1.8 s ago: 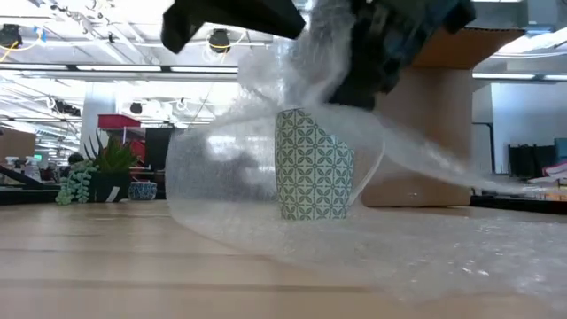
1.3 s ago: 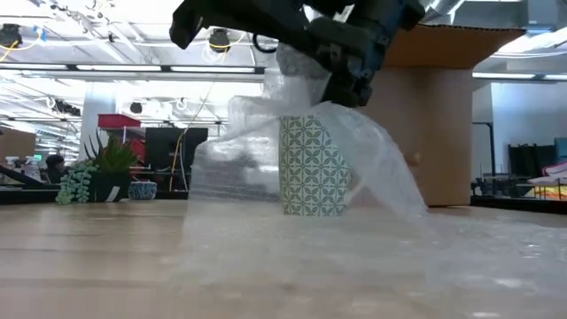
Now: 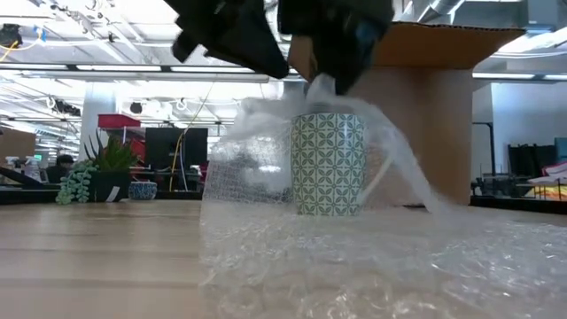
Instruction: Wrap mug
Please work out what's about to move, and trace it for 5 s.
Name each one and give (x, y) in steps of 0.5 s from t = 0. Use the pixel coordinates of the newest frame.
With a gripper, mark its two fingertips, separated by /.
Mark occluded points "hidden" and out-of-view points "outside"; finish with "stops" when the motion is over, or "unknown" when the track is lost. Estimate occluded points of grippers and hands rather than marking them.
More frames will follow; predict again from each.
clear bubble wrap sheet: (363, 222) (330, 216) stops
left gripper: (281, 77)/(288, 69) (271, 58)/(278, 48) (267, 50)/(275, 40) (266, 47)/(274, 37) (267, 48)/(275, 38) (268, 48)/(276, 38) (267, 48)/(275, 38) (251, 87)/(260, 78) (259, 161)/(274, 150) (310, 167)/(330, 154) (337, 128)/(348, 115)
right gripper: (333, 94)/(342, 96) (328, 168)/(337, 170) (291, 55)/(299, 58) (327, 149)/(336, 152) (326, 98)/(333, 101) (331, 158)/(340, 160) (361, 111)/(369, 114) (449, 93)/(458, 98) (531, 139)/(543, 148) (523, 139)/(534, 149) (485, 109)/(495, 119)

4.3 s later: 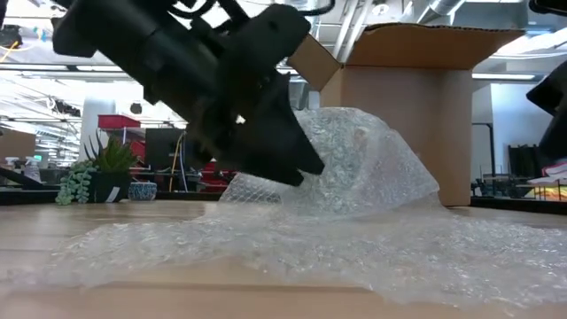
left gripper: (299, 183)/(322, 170) (326, 144)/(341, 131) (347, 111)/(355, 99) (349, 107)/(357, 95) (351, 103)/(359, 90) (352, 101)/(360, 89) (353, 100)/(362, 85) (354, 98)/(369, 73) (345, 77)/(364, 51) (306, 0)/(323, 0) outside
right gripper: (538, 151)/(549, 160) (500, 121)/(510, 131) (464, 88)/(472, 98) (440, 49)/(463, 64) (435, 40)/(505, 76) (422, 51)/(478, 93) (419, 61)/(472, 108) (403, 63)/(438, 123) (390, 66)/(410, 135) outside outside

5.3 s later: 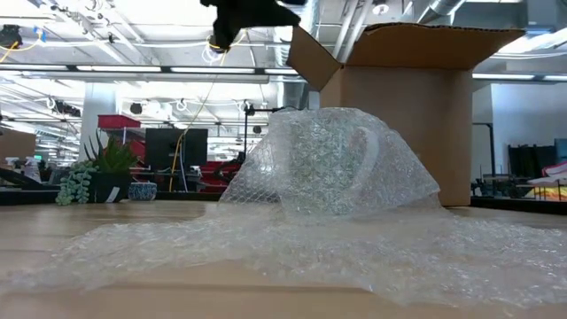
green patterned mug: (330, 162) (330, 162) (330, 164) (332, 164) (332, 164) (332, 164) (332, 164) (335, 163) (337, 162) (339, 161) (371, 160)
clear bubble wrap sheet: (330, 215) (330, 215) (333, 215) (335, 215) (337, 215) (337, 215) (337, 215) (344, 182) (351, 149) (359, 115) (413, 134)
left gripper: (299, 21)/(306, 1) (306, 121)/(315, 115) (321, 159)/(330, 155) (341, 118)/(348, 114) (332, 172)/(341, 168) (337, 74)/(345, 69) outside outside outside (275, 123)/(283, 119) (308, 94)/(315, 89)

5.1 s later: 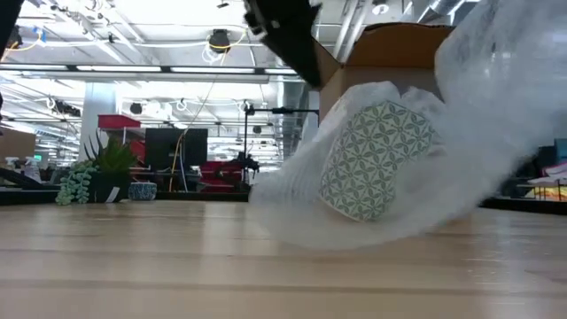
green patterned mug: (377, 159) (343, 165) (359, 164) (365, 164) (359, 163) stops
clear bubble wrap sheet: (423, 138) (383, 144) (415, 137) (434, 134) (425, 135) (421, 134) (420, 134) (409, 150) (403, 153) (393, 153) (376, 157)
left gripper: (315, 88)/(322, 83) (293, 168)/(302, 165) (298, 156)/(306, 152) (293, 144)/(300, 138) (282, 124)/(290, 118) (283, 90)/(290, 84) (278, 89)/(285, 83) (280, 66)/(287, 58) (265, 54)/(273, 45) (253, 48)/(261, 39) (252, 46)/(259, 36)
right gripper: outside (409, 28)/(416, 35) (383, 45)/(391, 50) (350, 67)/(357, 72) (308, 78)/(315, 83) (304, 36)/(307, 64) (341, 47)/(347, 62) (346, 117)/(354, 122) (350, 112)/(359, 115) (351, 88)/(360, 91) (345, 69)/(354, 73)

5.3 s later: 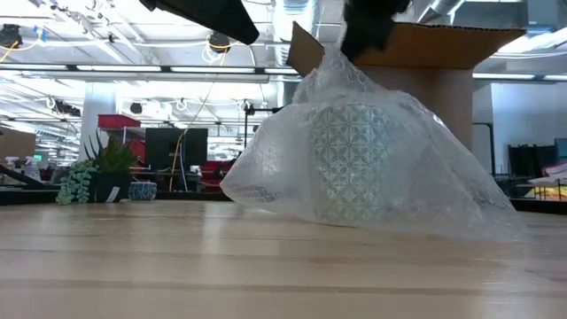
green patterned mug: (356, 163) (358, 163) (359, 163) (357, 163) (357, 163) (357, 163) (354, 163) (350, 163) (347, 163) (344, 163) (342, 162)
clear bubble wrap sheet: (365, 159) (367, 162) (366, 163) (364, 163) (363, 164) (361, 165) (358, 165) (355, 165) (351, 165) (346, 164) (342, 164)
left gripper: (251, 44)/(259, 35) (251, 43)/(259, 33) (252, 43)/(260, 33) (253, 42)/(261, 33) (254, 41)/(262, 31) (254, 40)/(262, 30) (253, 43)/(261, 33) (251, 46)/(259, 37) (250, 52)/(257, 43) (249, 59)/(256, 51) (247, 66)/(255, 58)
right gripper: (342, 58)/(350, 62) (347, 135)/(356, 138) (350, 113)/(358, 116) (349, 95)/(358, 99) (350, 154)/(359, 156) (354, 141)/(363, 143) (361, 129)/(370, 132) (368, 118)/(377, 120) (363, 120)/(372, 122) (350, 131)/(359, 133) (337, 142)/(346, 145)

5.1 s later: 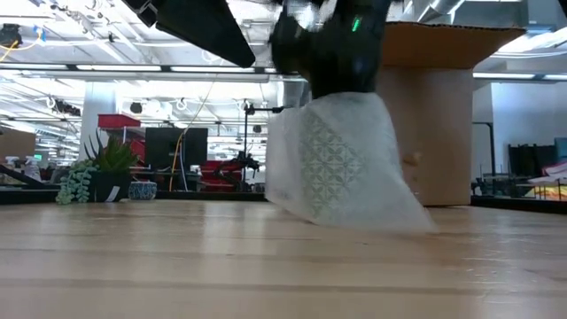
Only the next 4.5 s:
green patterned mug: (341, 162) (341, 162) (341, 162) (332, 162) (321, 159) (363, 152) (414, 162) (395, 158) stops
clear bubble wrap sheet: (341, 164) (342, 164) (342, 164) (333, 164) (321, 161) (357, 152) (397, 161) (384, 158) (388, 158) (403, 161)
left gripper: (247, 67)/(255, 59) (246, 68)/(254, 60) (245, 68)/(253, 60) (245, 67)/(253, 60) (246, 67)/(254, 60) (249, 65)/(257, 56) (258, 52)/(266, 43) (287, 26)/(295, 19) (351, 26)/(363, 19) (338, 85)/(346, 77)
right gripper: (334, 144)/(343, 147) (324, 66)/(332, 70) (353, 66)/(371, 66) (370, 98)/(400, 98) (335, 125)/(359, 142) (348, 116)/(363, 135) (389, 111)/(397, 128) (392, 64)/(405, 76) (428, 88)/(442, 101) (437, 97)/(463, 113)

